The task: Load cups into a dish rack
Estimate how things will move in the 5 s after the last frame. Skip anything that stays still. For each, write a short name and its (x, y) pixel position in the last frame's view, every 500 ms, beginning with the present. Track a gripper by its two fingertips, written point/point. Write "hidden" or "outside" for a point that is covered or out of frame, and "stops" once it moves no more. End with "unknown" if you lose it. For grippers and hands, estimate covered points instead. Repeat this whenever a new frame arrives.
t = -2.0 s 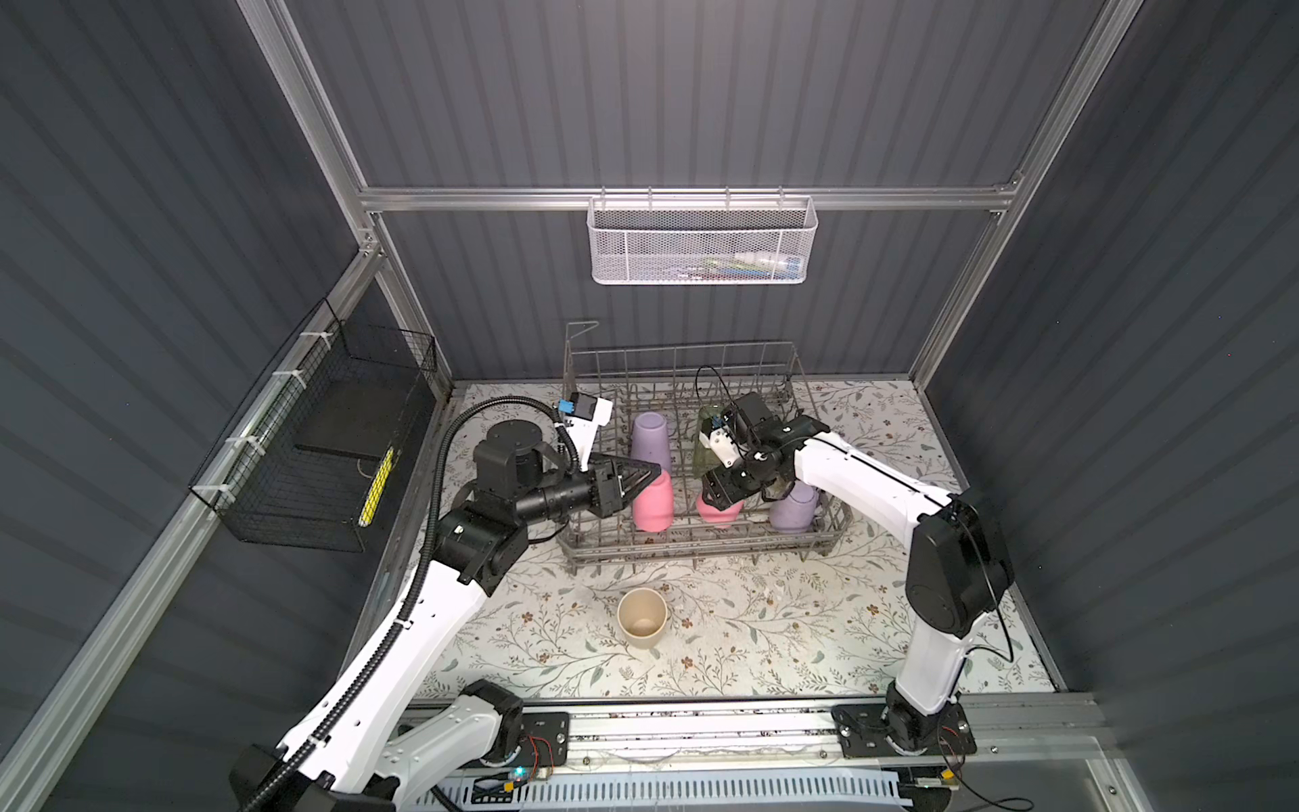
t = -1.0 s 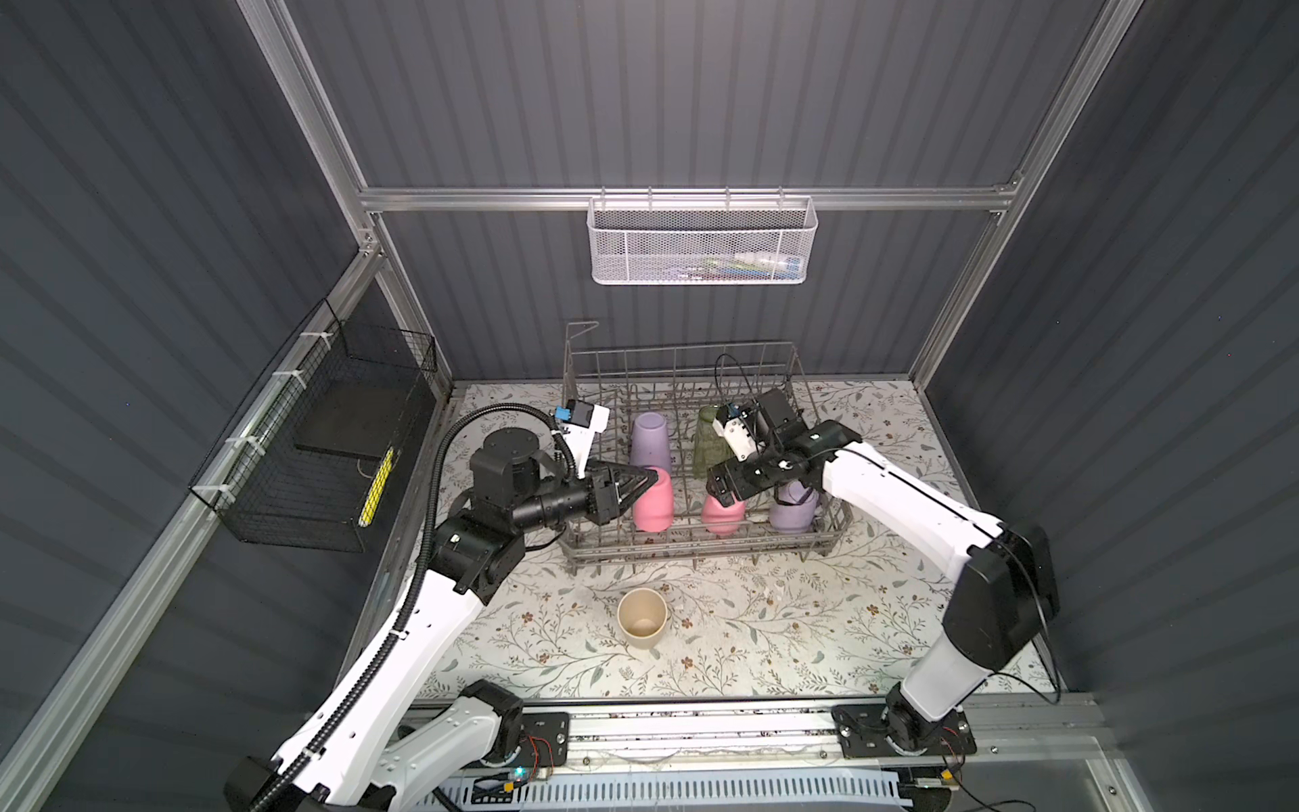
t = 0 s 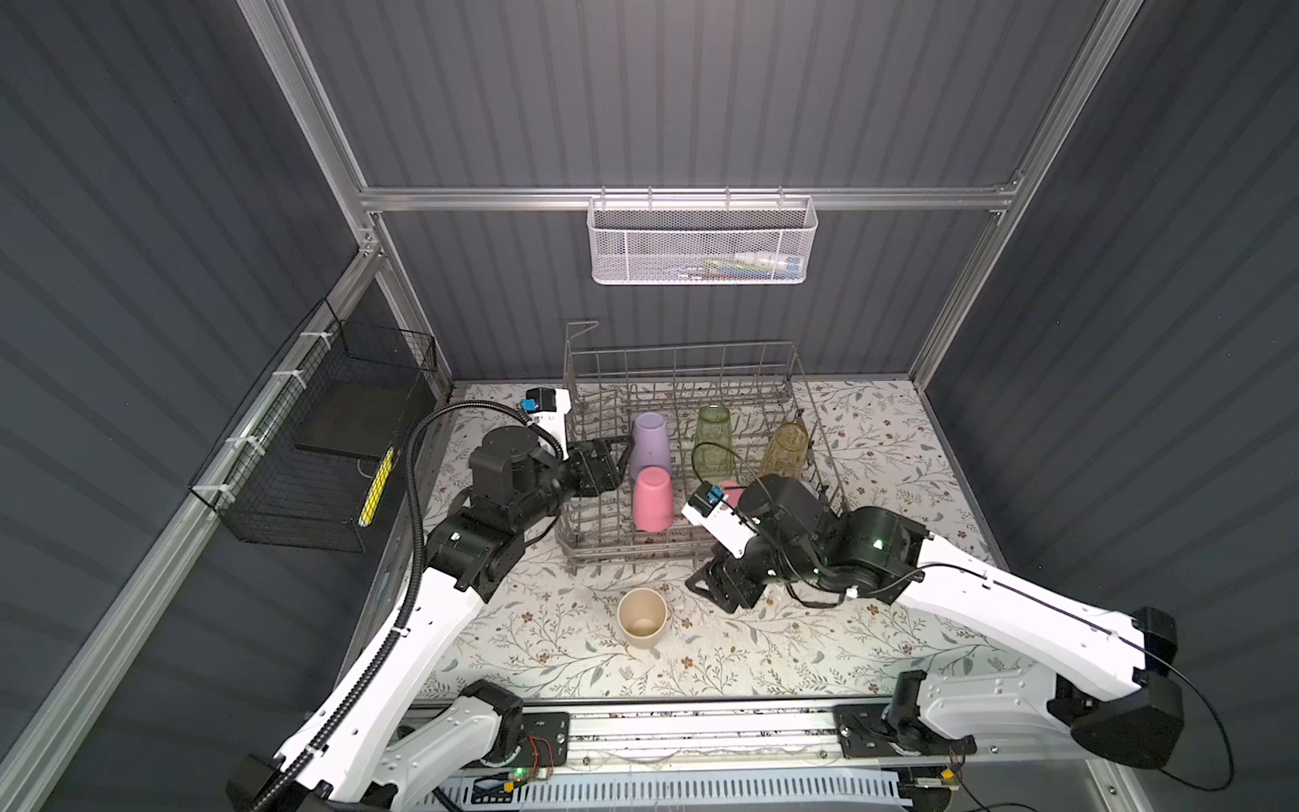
beige cup: (641, 617) (641, 617) (641, 617) (641, 617) hidden hidden (654, 597) (680, 499) (696, 446) (693, 436) (686, 439)
robot's left gripper: (594, 443)/(631, 439) (584, 434)/(622, 429) (568, 434)/(608, 428) (565, 436)/(606, 429) (565, 436)/(606, 429) (563, 435)/(604, 428) (563, 434)/(604, 427) (622, 422)/(654, 427) (664, 425)/(682, 439) (673, 437)/(688, 450) (675, 438)/(688, 450)
robot's right gripper: (688, 586)/(711, 556) (664, 622)/(680, 599) (644, 653)/(654, 623) (639, 653)/(646, 624) (641, 651)/(645, 629) (644, 635)/(644, 634) (663, 612)/(663, 610) (713, 492)/(713, 491) (726, 440)/(726, 440) (724, 434)/(724, 434) (714, 439)/(714, 439)

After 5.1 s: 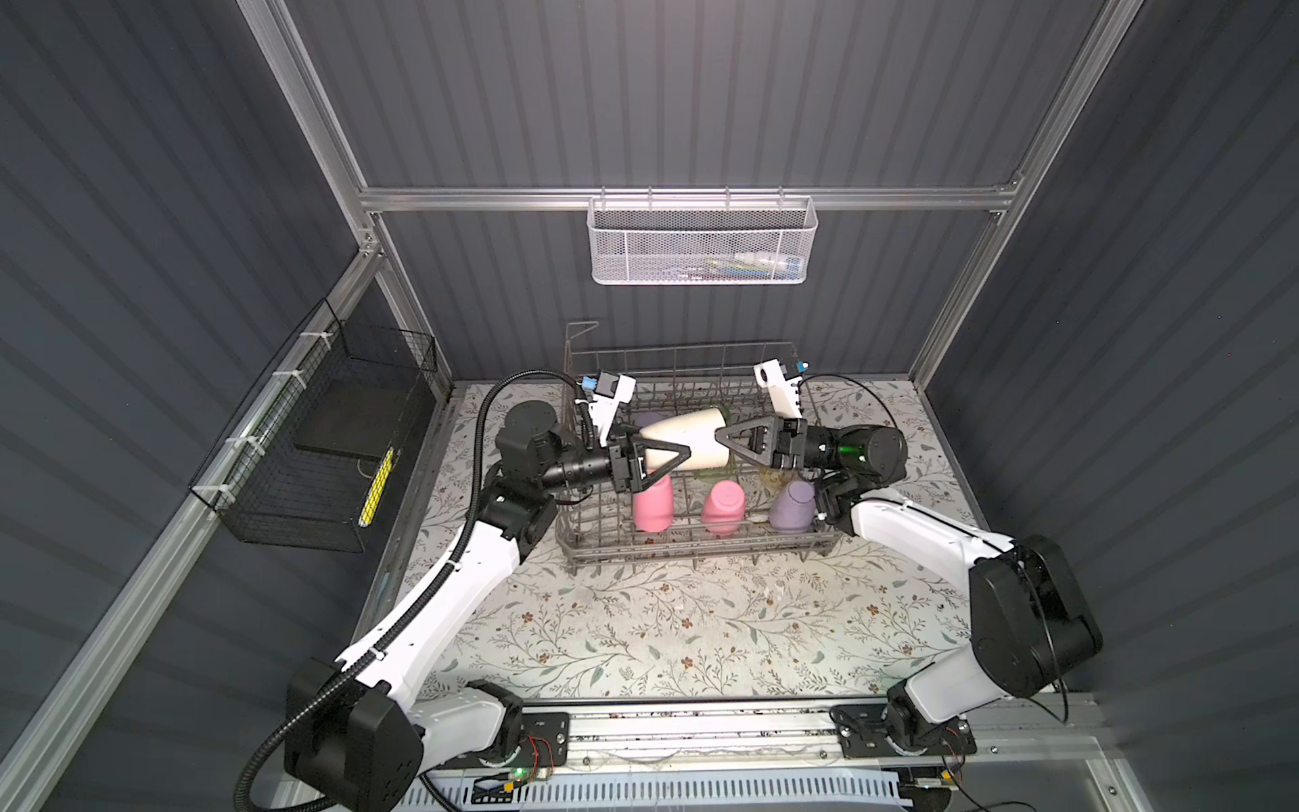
beige cup: (684, 441) (684, 441) (678, 439) (666, 430) (641, 424) (626, 443) (613, 461) (606, 459) (601, 461) stops
robot's left gripper: (675, 438)/(688, 450) (673, 438)/(685, 450) (670, 438)/(683, 451) (647, 410)/(673, 417) (608, 429)/(644, 431) (590, 436)/(627, 440) (593, 450)/(628, 457) (586, 447)/(620, 455) (582, 451)/(615, 460) stops
robot's right gripper: (714, 439)/(714, 439) (714, 439)/(714, 439) (729, 433)/(720, 432) (775, 433)/(766, 432) (778, 448)/(776, 446) (781, 461)/(784, 458) stops

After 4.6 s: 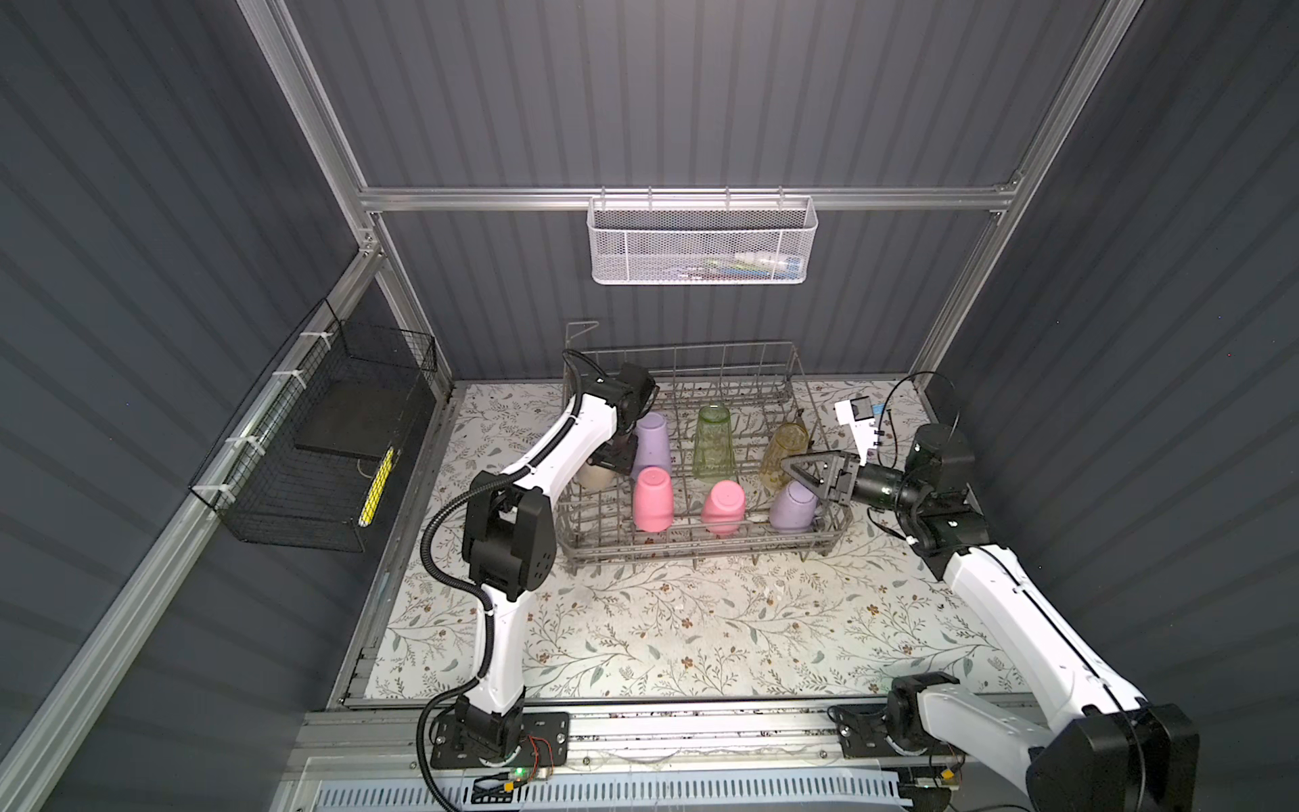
robot's left gripper: (584, 458)/(616, 468) (581, 457)/(612, 468) (583, 457)/(615, 466) (584, 455)/(617, 464) (582, 465)/(619, 476) (581, 465)/(619, 476) (579, 463)/(620, 475) (577, 457)/(619, 470) (578, 451)/(622, 463) (575, 437)/(620, 451) (623, 417)/(670, 435)

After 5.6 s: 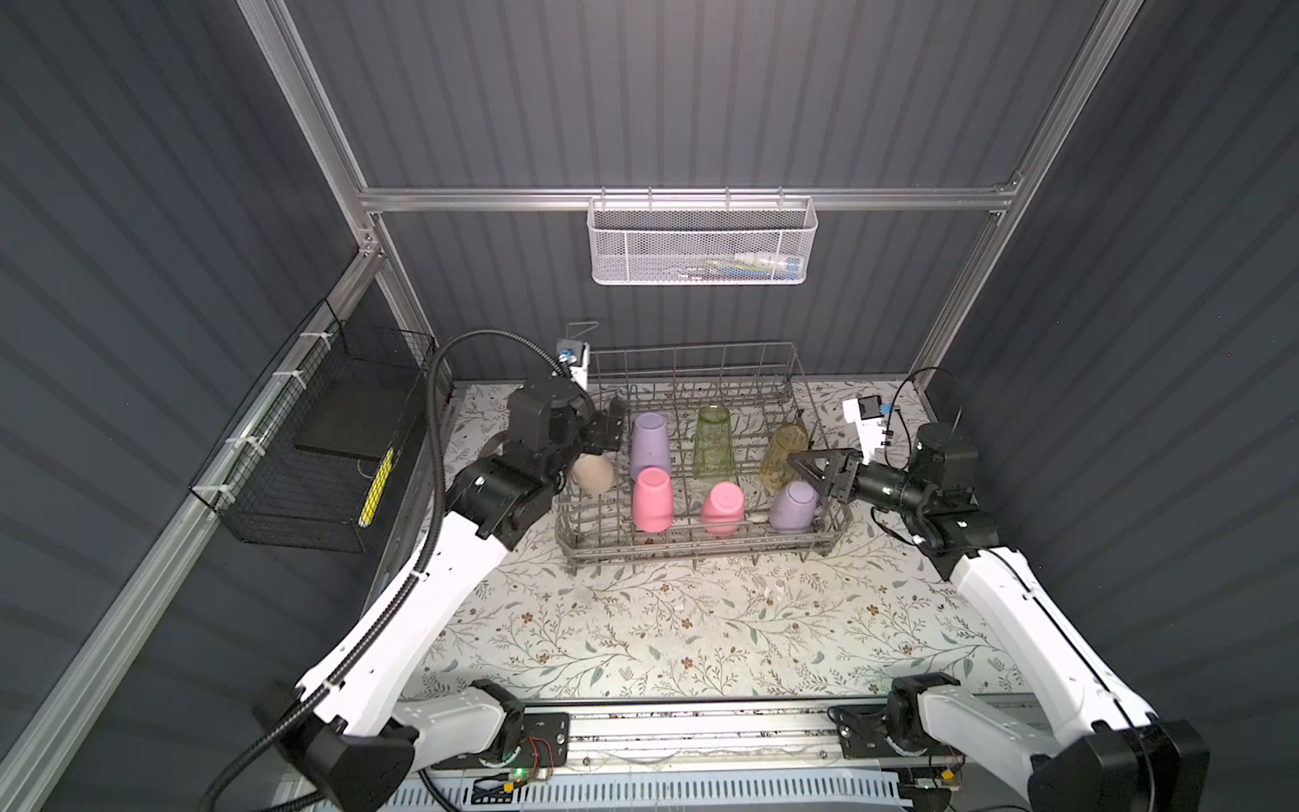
robot's left gripper: (545, 390)/(608, 400) (452, 438)/(512, 425) (455, 481)/(507, 465) (478, 499)/(526, 486) (487, 500)/(534, 490) stops
robot's right gripper: (791, 457)/(799, 455) (851, 431)/(868, 437) (882, 449)/(902, 458) (895, 458)/(919, 469) (900, 477)/(930, 488) (868, 484)/(903, 493) (859, 476)/(903, 485) (859, 482)/(909, 492) (850, 475)/(900, 482) stops

